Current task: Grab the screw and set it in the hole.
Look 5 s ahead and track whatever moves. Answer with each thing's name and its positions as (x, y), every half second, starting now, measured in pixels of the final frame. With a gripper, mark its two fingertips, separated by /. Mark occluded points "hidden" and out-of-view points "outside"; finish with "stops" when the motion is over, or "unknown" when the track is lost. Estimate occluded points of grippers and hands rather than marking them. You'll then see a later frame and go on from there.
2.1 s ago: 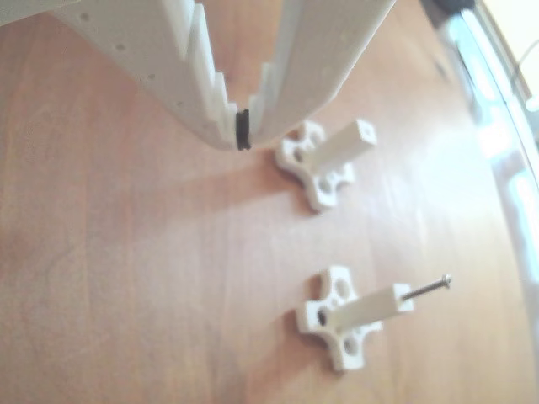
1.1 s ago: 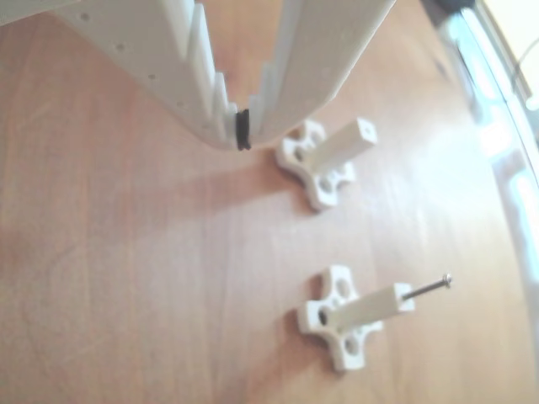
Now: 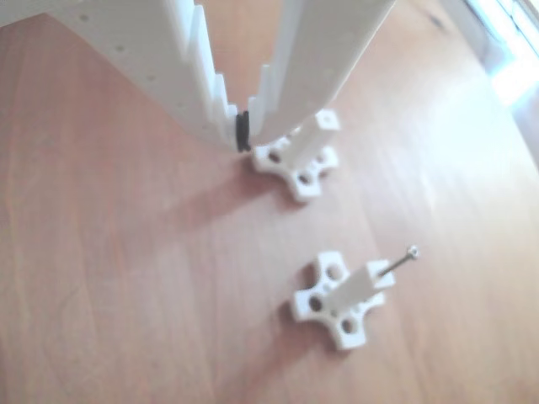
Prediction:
silver screw: (398, 263) (357, 212) (314, 199) (306, 199) (296, 189) (276, 179) (254, 177) (263, 164) (266, 166) (263, 162) (259, 159)
white gripper: (239, 145)/(248, 145) (239, 147)/(248, 147) (241, 148)/(271, 149) (243, 147)/(289, 149) (243, 146)/(294, 149) (243, 146)/(301, 149) stops

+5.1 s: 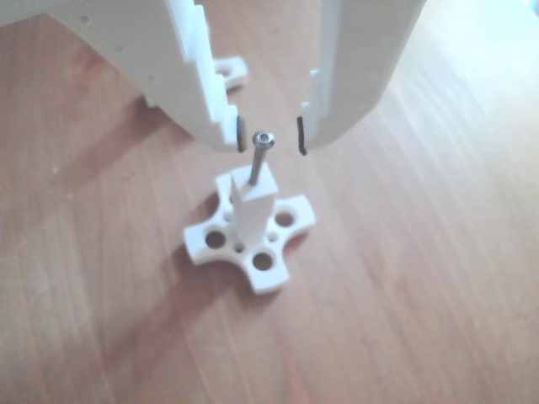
silver screw: (259, 158) (259, 155) (259, 152) (258, 151) (261, 144) (260, 139) (252, 141) stops
white gripper: (243, 146)/(303, 148) (243, 146)/(296, 148) (243, 146)/(290, 147) (243, 146)/(284, 147) (243, 145)/(280, 146) (242, 145)/(272, 146) (241, 146)/(263, 146) (241, 146)/(256, 146) stops

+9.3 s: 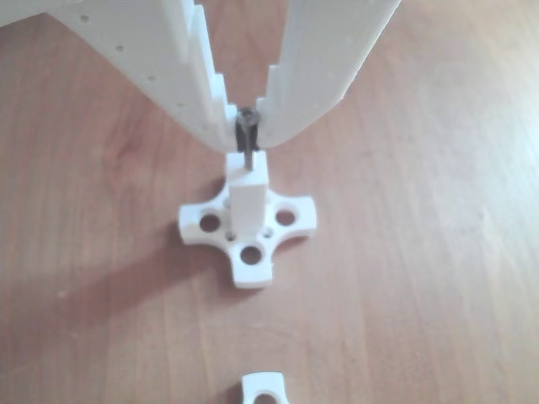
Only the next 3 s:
silver screw: (248, 140) (248, 139) (268, 128) (299, 117) (322, 151) (328, 188) (333, 184)
white gripper: (241, 146)/(256, 146) (241, 146)/(256, 146) (242, 145)/(287, 146) (243, 145)/(348, 146) (243, 146)/(464, 125) (243, 147)/(507, 114) (243, 145)/(430, 137)

